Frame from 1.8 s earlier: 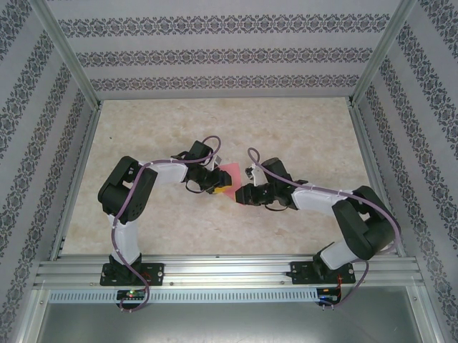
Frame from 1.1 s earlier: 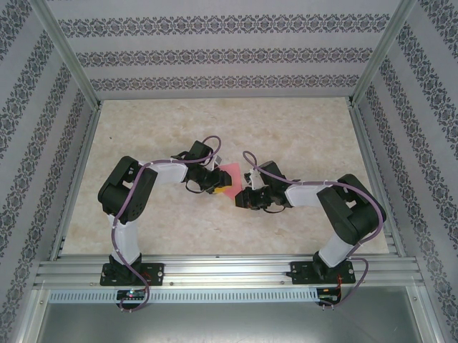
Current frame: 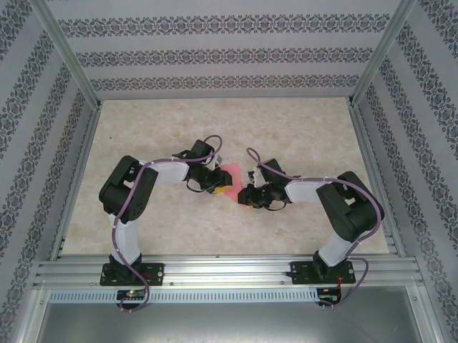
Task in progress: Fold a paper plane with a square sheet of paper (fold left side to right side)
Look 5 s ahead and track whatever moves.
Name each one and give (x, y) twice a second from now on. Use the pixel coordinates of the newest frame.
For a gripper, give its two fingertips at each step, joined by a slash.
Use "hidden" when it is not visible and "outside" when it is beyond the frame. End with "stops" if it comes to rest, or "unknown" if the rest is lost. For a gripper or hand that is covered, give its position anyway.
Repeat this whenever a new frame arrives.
robot's left gripper: (224, 189)/(231, 186) (224, 189)/(231, 185) (224, 189)/(231, 185) (224, 189)/(231, 185) (224, 189)/(231, 186) (224, 189)/(231, 186) (224, 189)/(231, 186) (224, 189)/(231, 185) (221, 184)/(228, 181) (228, 194)/(234, 191) (232, 195)/(237, 193)

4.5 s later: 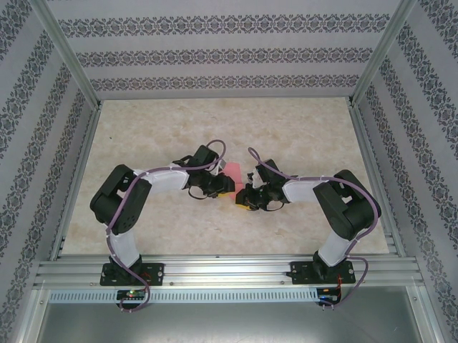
robot's left gripper: (228, 194)/(234, 191) (232, 195)/(237, 193) (229, 193)/(235, 191) (215, 180)/(221, 177) (210, 175)/(215, 173) (229, 188)/(234, 186) (228, 190)/(233, 188) (228, 190)/(232, 188) (228, 189)/(232, 188) (228, 190)/(233, 188) (224, 183)/(234, 179)
robot's right gripper: (235, 205)/(237, 206) (236, 206)/(237, 206) (236, 206)/(238, 206) (236, 206)/(238, 207) (236, 205)/(238, 206) (236, 205)/(238, 206) (239, 202)/(241, 203) (232, 196)/(233, 196) (235, 200)/(235, 201) (247, 205)/(247, 206) (247, 190)/(251, 192)

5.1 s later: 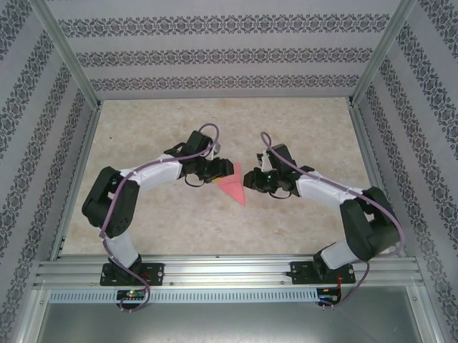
robot's left gripper: (222, 178)/(232, 174) (209, 186)/(221, 180) (213, 190)/(224, 184) (213, 190)/(225, 183) (214, 189)/(225, 182) (221, 185)/(229, 181) (226, 183)/(227, 183) (226, 183)/(227, 183) (226, 182)/(227, 182) stops
robot's right gripper: (243, 184)/(246, 185) (235, 184)/(238, 185) (240, 185)/(242, 186) (240, 184)/(242, 184) (243, 182)/(244, 182) (243, 182)/(244, 183) (245, 180)/(250, 182) (237, 199)/(246, 197) (234, 196)/(243, 193) stops

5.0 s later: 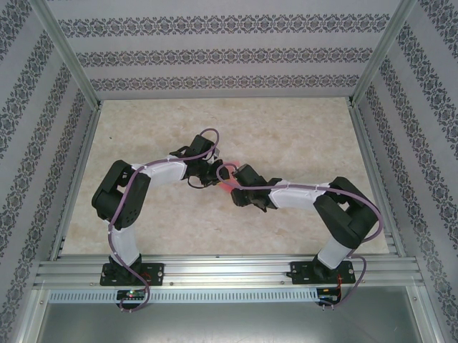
robot's left gripper: (227, 180)/(228, 179) (227, 180)/(228, 179) (227, 179)/(228, 179) (224, 180)/(229, 178) (216, 170)/(226, 163) (224, 184)/(227, 181) (229, 182)/(233, 179) stops
robot's right gripper: (235, 196)/(242, 194) (236, 196)/(243, 193) (238, 196)/(242, 195) (239, 196)/(240, 196) (239, 196)/(239, 196) (238, 194)/(238, 194) (237, 193)/(237, 193) (238, 192)/(238, 192) (236, 192)/(238, 192) (236, 191)/(240, 192) (237, 173)/(243, 175)

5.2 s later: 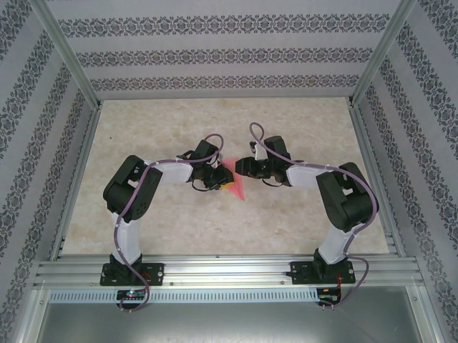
robot's left gripper: (229, 184)/(233, 182) (229, 184)/(233, 182) (229, 184)/(233, 182) (229, 184)/(233, 182) (229, 184)/(233, 182) (229, 184)/(233, 182) (229, 184)/(233, 182) (232, 171)/(236, 169) (230, 175)/(233, 173) stops

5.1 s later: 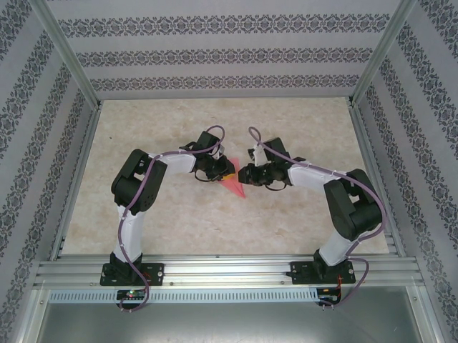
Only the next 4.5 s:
robot's left gripper: (231, 176)/(234, 174) (231, 176)/(234, 174) (231, 176)/(234, 174) (231, 176)/(234, 174) (231, 176)/(234, 174) (231, 176)/(234, 174) (232, 173)/(235, 171) (223, 159)/(226, 156) (207, 154)/(210, 151) (237, 172)/(241, 170)
robot's right gripper: (237, 179)/(240, 180) (231, 190)/(235, 191) (234, 193)/(237, 194) (235, 194)/(239, 194) (237, 194)/(240, 195) (241, 194)/(243, 195) stops

